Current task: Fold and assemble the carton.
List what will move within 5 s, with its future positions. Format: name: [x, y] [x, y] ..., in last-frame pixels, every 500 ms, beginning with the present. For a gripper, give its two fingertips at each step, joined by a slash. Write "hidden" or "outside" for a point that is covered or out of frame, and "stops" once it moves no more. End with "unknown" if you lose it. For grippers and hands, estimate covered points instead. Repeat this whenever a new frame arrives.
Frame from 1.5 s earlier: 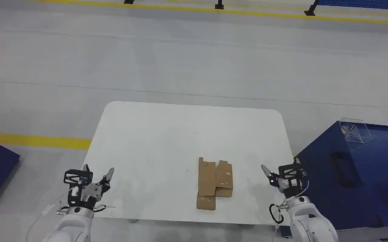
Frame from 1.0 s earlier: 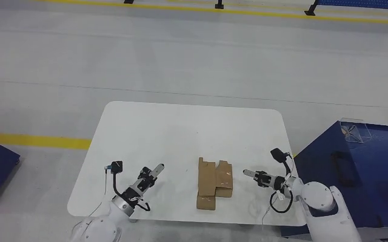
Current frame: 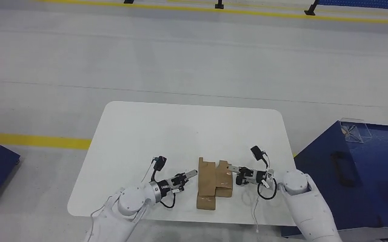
brown cardboard carton: [213, 183] [216, 173] [218, 163] [222, 158] [229, 162] [236, 166] [237, 157] [235, 145] [245, 148] [275, 138] [243, 136]
robot's left gripper: [183, 183]/[197, 171] [186, 184]/[198, 171] [172, 173]/[174, 157] [176, 183]/[179, 167] stops
robot's right gripper: [228, 167]/[237, 179] [219, 171]/[226, 179] [218, 166]/[218, 166] [234, 158]/[234, 158] [232, 158]/[232, 158] [243, 158]/[243, 158] [232, 138]/[232, 138] [256, 137]/[255, 137] [271, 162]/[270, 161] [287, 161]/[287, 160] [266, 135]/[267, 134]

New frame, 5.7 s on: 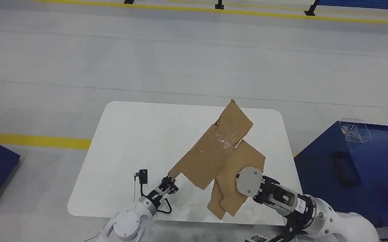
brown cardboard carton: [221, 160] [233, 157] [242, 155] [229, 166] [209, 182] [204, 171] [198, 160] [200, 158] [206, 162] [205, 168] [195, 191]
robot's left gripper: [175, 183]/[179, 167] [175, 183]/[179, 167] [175, 183]/[179, 167] [173, 158]/[152, 143] [191, 175]/[181, 163] [198, 180]/[197, 179] [181, 158]/[181, 158] [194, 163]/[193, 163] [191, 161]/[190, 160] [170, 156]/[148, 148] [173, 162]/[147, 150]
robot's right gripper: [235, 176]/[236, 176] [270, 186]/[270, 185] [253, 166]/[253, 166] [236, 168]/[236, 168] [223, 184]/[223, 184] [221, 181]/[221, 181] [240, 182]/[221, 175] [222, 194]/[220, 169] [208, 182]/[209, 180] [214, 178]/[214, 178] [208, 209]/[208, 209]

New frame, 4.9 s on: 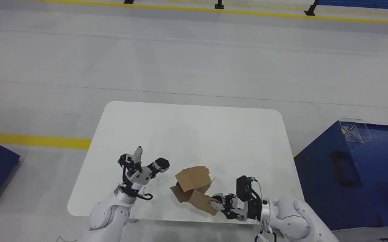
brown cardboard carton: [195, 189] [196, 198] [198, 206] [198, 201] [199, 206] [195, 212] [194, 215] [192, 215] [191, 208] [195, 185] [199, 174]
robot's left gripper: [167, 159]/[139, 147] [188, 182]/[174, 164] [188, 191]/[176, 169] [164, 173]/[161, 168] [145, 191]/[171, 200] [160, 196]/[186, 209] [167, 200]/[192, 213] [187, 207]/[187, 207] [193, 194]/[193, 194] [197, 193]/[197, 192] [210, 188]/[210, 188]
robot's right gripper: [209, 203]/[209, 202] [208, 223]/[208, 223] [208, 220]/[208, 220] [210, 210]/[210, 210] [212, 212]/[212, 212] [210, 219]/[210, 218] [209, 221]/[209, 220] [213, 214]/[213, 214] [250, 193]/[237, 168] [242, 177]/[246, 153] [229, 179]/[247, 154]

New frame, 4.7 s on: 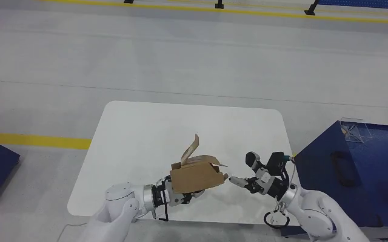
brown cardboard carton: [196, 170] [201, 177] [198, 178] [195, 176] [196, 175] [209, 188] [208, 188] [208, 189] [204, 186] [198, 181] [196, 179]
robot's left gripper: [207, 185]/[207, 184] [210, 190]/[210, 189] [207, 188]/[207, 188] [204, 185]/[204, 185] [206, 184]/[206, 184] [214, 195]/[214, 195] [214, 196]/[214, 196] [215, 197]/[215, 197] [214, 198]/[214, 198] [207, 189]/[207, 188] [206, 186]/[206, 185]
robot's right gripper: [229, 181]/[246, 155] [234, 174]/[252, 151] [213, 193]/[231, 167] [220, 187]/[237, 161] [220, 183]/[237, 158] [221, 177]/[240, 155] [227, 171]/[245, 150] [220, 186]/[236, 162] [216, 188]/[232, 164] [229, 181]/[244, 157] [215, 184]/[233, 161]

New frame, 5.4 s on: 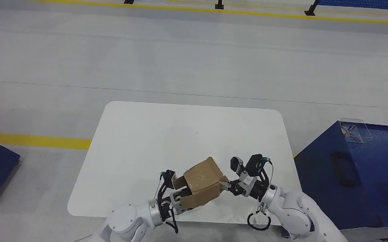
robot's right gripper: [213, 184]/[231, 160] [226, 165]/[249, 146] [213, 172]/[240, 148] [210, 175]/[237, 150] [229, 162]/[254, 143] [218, 180]/[233, 162] [223, 176]/[239, 156] [218, 179]/[236, 158] [224, 173]/[242, 156] [220, 177]/[236, 159] [262, 145]/[281, 136]

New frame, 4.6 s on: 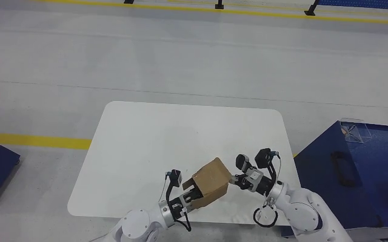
brown cardboard carton: [208, 183] [207, 180] [195, 166] [184, 184] [190, 181] stops
robot's left gripper: [216, 187]/[216, 187] [216, 185]/[216, 185] [206, 174]/[206, 174] [192, 194]/[192, 194] [204, 194]/[196, 184] [198, 197]/[186, 159] [199, 197]/[188, 158] [160, 199]/[173, 167] [164, 206]/[183, 178] [167, 205]/[189, 179] [163, 191]/[179, 161]
robot's right gripper: [221, 176]/[237, 158] [262, 145]/[280, 136] [262, 145]/[280, 136] [262, 145]/[280, 136] [262, 145]/[280, 136] [262, 145]/[280, 136] [262, 145]/[280, 136] [220, 168]/[247, 149] [199, 176]/[225, 156] [195, 176]/[221, 157] [205, 183]/[228, 159]

